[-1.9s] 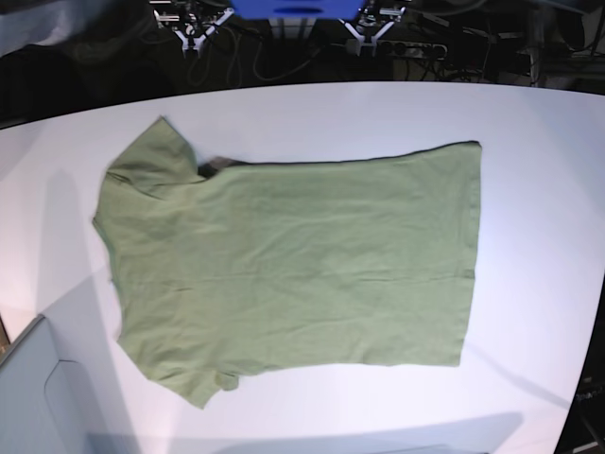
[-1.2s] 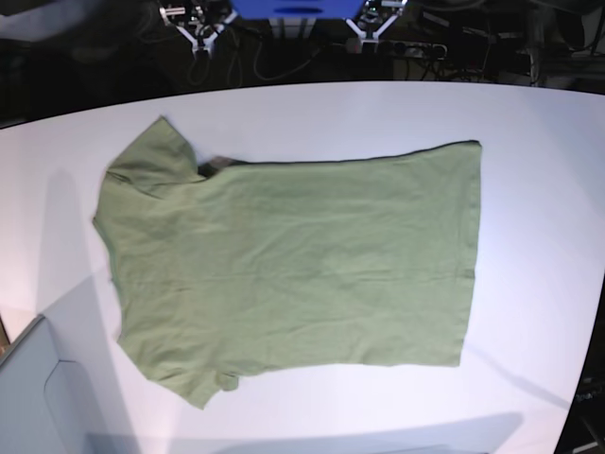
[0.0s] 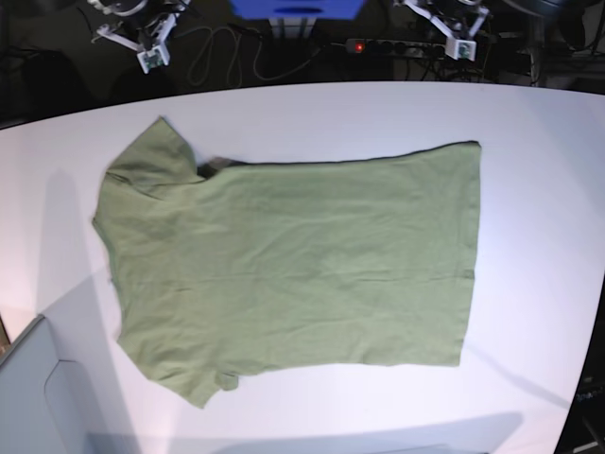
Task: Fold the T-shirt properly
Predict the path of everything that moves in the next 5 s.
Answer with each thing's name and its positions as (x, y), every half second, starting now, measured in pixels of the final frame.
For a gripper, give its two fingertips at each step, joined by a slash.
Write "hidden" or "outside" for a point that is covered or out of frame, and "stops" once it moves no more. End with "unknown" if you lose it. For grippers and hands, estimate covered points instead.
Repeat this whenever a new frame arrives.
green T-shirt: (281, 264) (281, 264) (281, 264) (281, 264) (281, 264) (281, 264) (281, 264) (280, 263) (279, 259) (277, 255) (280, 250)
robot's left gripper: (438, 33)/(438, 33) (511, 97)/(486, 101) (518, 132)/(494, 140) (500, 143)/(478, 152) (497, 138)/(480, 145) (481, 142)/(480, 142) (481, 141)/(480, 142) (481, 141)/(480, 142) (481, 141)/(479, 142) (482, 142)/(481, 142) (502, 149)/(501, 149)
robot's right gripper: (158, 45)/(157, 46) (176, 78)/(146, 87) (197, 108)/(167, 119) (195, 108)/(165, 119) (194, 121)/(164, 131) (150, 171)/(115, 179) (160, 143)/(127, 151) (170, 137)/(138, 145) (167, 142)/(145, 147) (147, 138)/(146, 139) (123, 149)/(122, 150)

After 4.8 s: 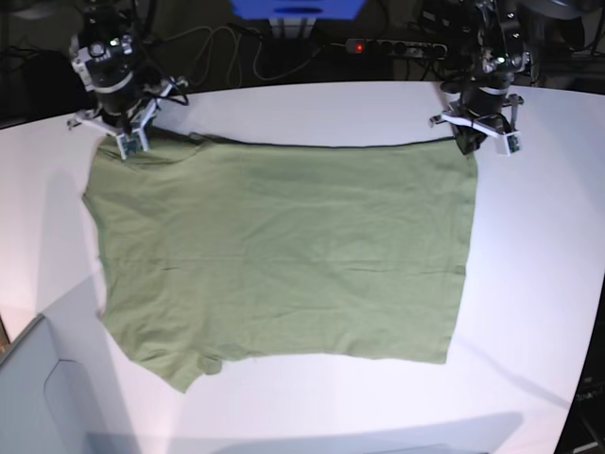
green T-shirt: (276, 253) (284, 247) (291, 242) (292, 253) stops
robot's left gripper: (482, 142)/(480, 143) (513, 136)/(512, 137) (512, 140)/(511, 140) (514, 156)/(512, 156) (512, 195)/(511, 195) (508, 205)/(507, 205) (513, 207)/(504, 212) (521, 191)/(496, 205) (513, 181)/(490, 196) (501, 186)/(499, 187) (501, 181)/(500, 182)
robot's right gripper: (134, 145)/(133, 145) (122, 153)/(120, 154) (151, 201)/(149, 201) (156, 218)/(154, 219) (154, 229)/(153, 229) (154, 235)/(152, 235) (153, 240)/(152, 240) (161, 227)/(127, 236) (122, 212)/(88, 217) (113, 188)/(83, 190) (118, 179)/(106, 181)

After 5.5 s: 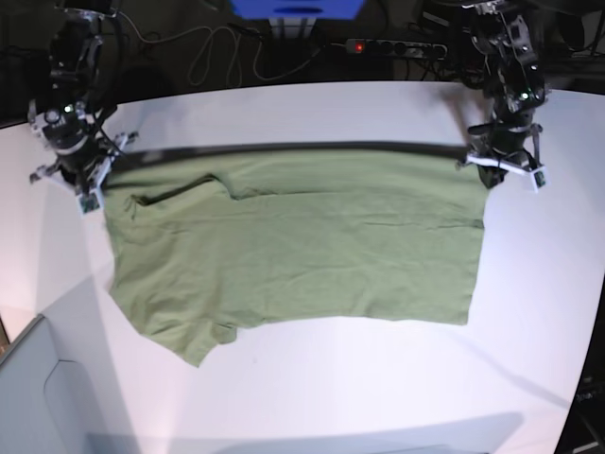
green T-shirt: (288, 242) (285, 266) (286, 217) (286, 193) (285, 187) stops
robot's left gripper: (506, 181)/(505, 182) (514, 197)/(512, 197) (503, 142)/(501, 143) (500, 111)/(498, 112) (502, 106)/(495, 108) (543, 120)/(511, 134) (546, 215)/(518, 235) (516, 250)/(485, 262) (506, 263)/(474, 273) (493, 266)/(486, 268) (489, 261)/(488, 262)
robot's right gripper: (94, 192)/(92, 193) (80, 230)/(78, 230) (89, 170)/(88, 171) (93, 137)/(91, 138) (98, 127)/(86, 132) (94, 163)/(61, 176) (110, 210)/(76, 219) (110, 209)/(75, 218) (110, 208)/(75, 217) (107, 229)/(72, 237) (134, 296)/(104, 299)

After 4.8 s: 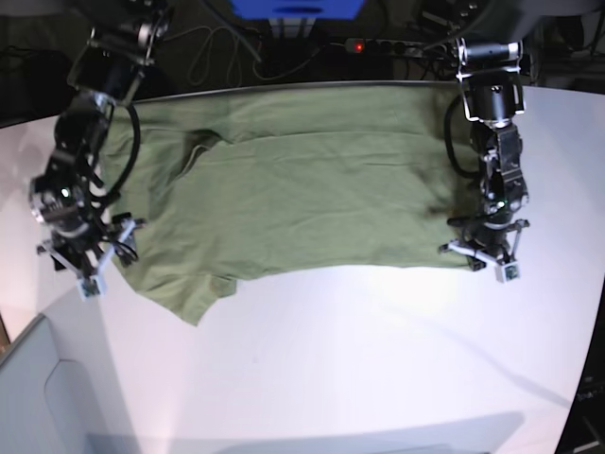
green T-shirt: (285, 186) (283, 186) (283, 185) (283, 185) (283, 185) (285, 185) (289, 180) (289, 170) (288, 162) (286, 160) (285, 158)
robot's left gripper: (491, 265)/(490, 266) (492, 264)/(490, 265) (490, 256)/(489, 256) (490, 255)/(489, 256) (492, 260)/(491, 261) (500, 255)/(499, 255) (506, 265)/(505, 266) (503, 244)/(502, 244) (499, 239)/(498, 240) (496, 232)/(494, 232) (494, 222)/(492, 223)
robot's right gripper: (119, 267)/(86, 272) (171, 317)/(142, 322) (196, 324)/(168, 329) (195, 315)/(180, 318) (179, 326)/(178, 326) (150, 315)/(149, 316) (149, 301)/(148, 302) (137, 269)/(135, 269) (141, 248)/(139, 248) (143, 229)/(142, 229) (131, 228)/(129, 228)

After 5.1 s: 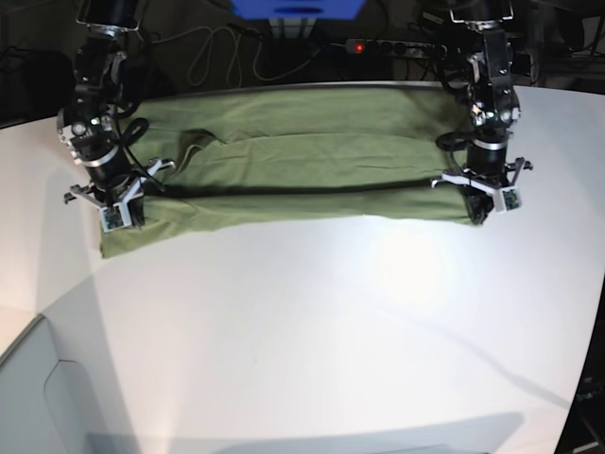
robot's left gripper: (494, 221)/(492, 221) (493, 209)/(487, 210) (503, 208)/(489, 211) (506, 228)/(478, 235) (494, 217)/(472, 223) (484, 224)/(483, 224) (496, 225)/(496, 225) (501, 197)/(501, 197) (502, 183)/(502, 183) (503, 180)/(500, 181) (510, 174)/(493, 181)
robot's right gripper: (131, 228)/(129, 228) (140, 225)/(123, 229) (149, 225)/(113, 233) stops

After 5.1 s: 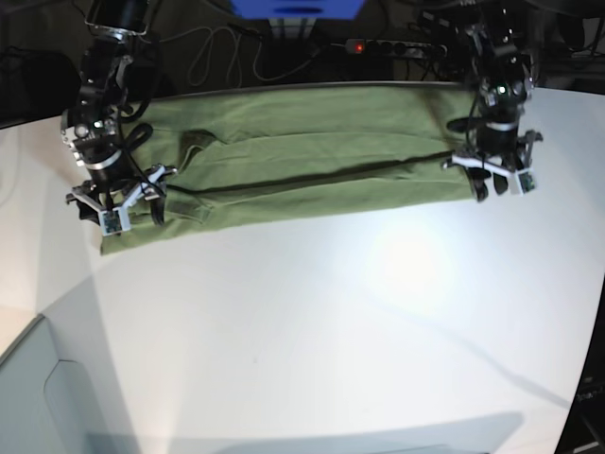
robot's left gripper: (513, 189)/(496, 196) (503, 192)/(486, 197) (499, 177)/(482, 182) (499, 176)/(482, 181) (506, 189)/(488, 194) (506, 191)/(489, 196) (506, 189)/(489, 194) (506, 185)/(489, 190) (506, 186)/(488, 191) (518, 183)/(497, 189) (512, 164)/(488, 174)
robot's right gripper: (149, 229)/(113, 235) (149, 228)/(113, 235) (150, 228)/(114, 235) (195, 208)/(165, 232) (197, 196)/(167, 219) (194, 200)/(164, 226) (215, 204)/(190, 230) (209, 201)/(208, 202) (205, 179)/(203, 181) (168, 203)/(137, 225) (158, 184)/(148, 189)

